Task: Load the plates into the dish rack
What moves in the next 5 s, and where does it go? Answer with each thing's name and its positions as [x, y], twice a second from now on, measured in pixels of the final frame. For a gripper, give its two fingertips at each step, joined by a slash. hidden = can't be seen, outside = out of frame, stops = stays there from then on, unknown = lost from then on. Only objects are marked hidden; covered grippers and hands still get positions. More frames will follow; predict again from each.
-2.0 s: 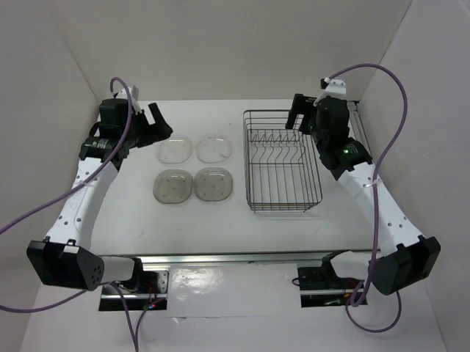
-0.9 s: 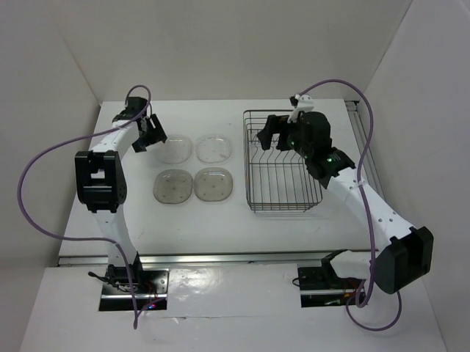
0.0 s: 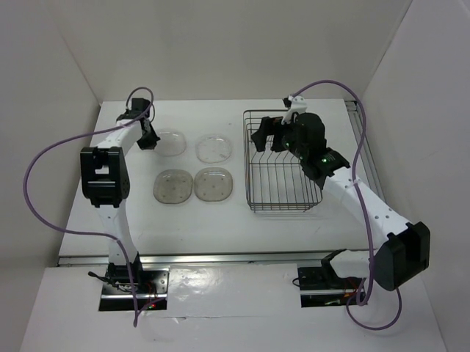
clear glass plate: [169, 143] [187, 116] [214, 123] [220, 125] [231, 121] [264, 121] hidden hidden hidden hidden hidden
robot's left gripper: [152, 147]/[152, 147] [181, 106]/[181, 106] [195, 122]/[195, 122] [199, 123]/[199, 123] [179, 123]/[204, 121] [161, 123]/[187, 119] [160, 127]/[186, 123] [162, 128]/[187, 124] [162, 128]/[187, 124] [169, 134]/[193, 130] [175, 149]/[196, 145]
robot's right gripper: [252, 136]/[275, 132] [223, 138]/[240, 130] [221, 127]/[238, 118] [236, 116]/[236, 116] [251, 111]/[251, 111] [284, 122]/[284, 122] [292, 122]/[292, 122] [285, 127]/[285, 127] [276, 129]/[277, 129] [265, 131]/[287, 131] [267, 125]/[293, 127]

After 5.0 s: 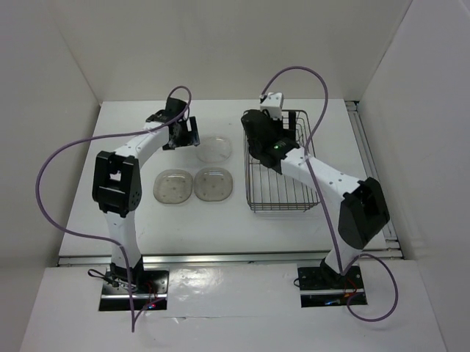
clear glass plate: [214, 149] [214, 149] [212, 148] [209, 146] [197, 129] [219, 135] [228, 141] [234, 134] [286, 101] hidden hidden
robot's left gripper: [175, 148]/[196, 145] [182, 156]/[200, 153] [188, 156]/[197, 155] [191, 152]/[192, 151] [179, 127]/[180, 127] [201, 133]/[201, 133] [209, 136]/[210, 136] [200, 130]/[218, 133] [171, 119]/[195, 115] [162, 126]/[187, 122] [160, 127]/[185, 122]
robot's right gripper: [267, 126]/[293, 127] [263, 134]/[289, 134] [258, 132]/[285, 131] [254, 133]/[280, 132] [235, 133]/[256, 123] [237, 132]/[254, 122] [243, 132]/[250, 129] [248, 128]/[248, 128] [312, 103]/[312, 103] [302, 126]/[302, 126] [294, 128]/[294, 128]

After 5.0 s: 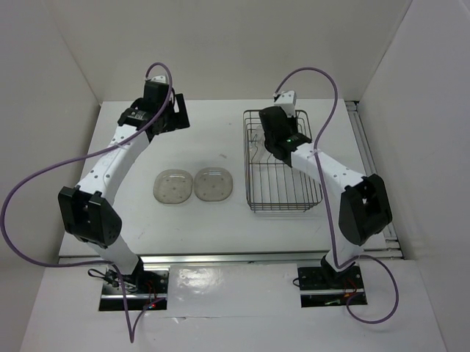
smoky gray glass plate: [173, 186] [173, 186] [173, 186] [173, 186] [173, 186] [173, 187] [171, 188] [165, 184] [168, 152] [190, 150] [215, 140]
robot's left gripper: [160, 126]/[185, 122] [162, 128]/[186, 123] [160, 129]/[184, 124] [142, 168]/[163, 159] [144, 199]/[163, 190] [147, 205]/[160, 197] [151, 204]/[156, 200] [142, 202]/[143, 200] [147, 160]/[147, 159] [168, 152]/[169, 152] [167, 155]/[179, 153]
robot's right gripper: [295, 128]/[295, 128] [288, 126]/[288, 126] [273, 130]/[296, 127] [280, 118]/[306, 118] [267, 106]/[296, 104] [259, 109]/[288, 105] [254, 111]/[284, 106] [250, 112]/[279, 105] [219, 136]/[237, 118] [205, 155]/[216, 138] [212, 144]/[212, 144]

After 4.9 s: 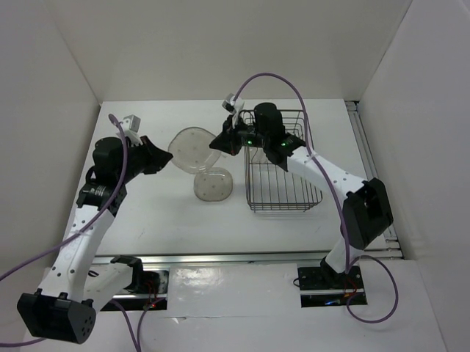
smoky gray glass plate: [195, 150] [269, 114] hidden hidden hidden hidden hidden [283, 143] stops
robot's left gripper: [172, 154]/[172, 154] [158, 159]/[178, 153] [155, 164]/[175, 156] [155, 165]/[175, 157] [155, 165]/[175, 157] [155, 165]/[175, 157] [155, 165]/[175, 157] [155, 167]/[175, 159] [170, 180]/[190, 171] [181, 187]/[200, 180] [190, 185]/[199, 183]
robot's right gripper: [210, 144]/[210, 144] [272, 113]/[273, 112] [310, 121]/[311, 121] [298, 129]/[299, 129] [297, 128]/[298, 128] [300, 128]/[302, 128] [299, 133]/[300, 133] [288, 136]/[308, 137] [292, 128]/[318, 132] [286, 128]/[315, 132] [280, 129]/[310, 132]

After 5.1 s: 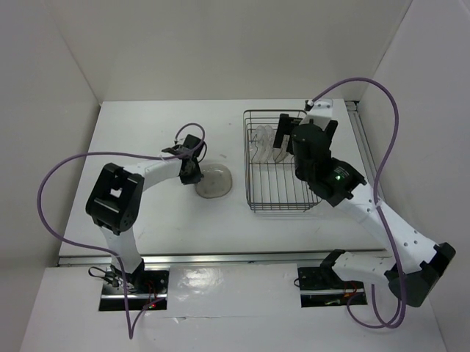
smoky gray glass plate: [213, 180] [195, 164] [207, 169] [212, 171] [228, 151] [314, 115] hidden hidden hidden [298, 143] [297, 144]
robot's left gripper: [195, 182]/[196, 182] [176, 167]/[176, 167] [190, 171]/[190, 171] [192, 167]/[192, 167] [179, 169]/[202, 166] [176, 170]/[199, 166] [179, 172]/[202, 169] stops
robot's right gripper: [283, 128]/[313, 132] [255, 139]/[282, 134] [225, 160]/[243, 147] [226, 160]/[228, 159] [243, 149]/[243, 149] [333, 117]/[333, 117] [333, 126]/[333, 126] [321, 131]/[321, 131] [323, 131]/[323, 131] [320, 134]/[320, 134] [308, 134]/[325, 136]

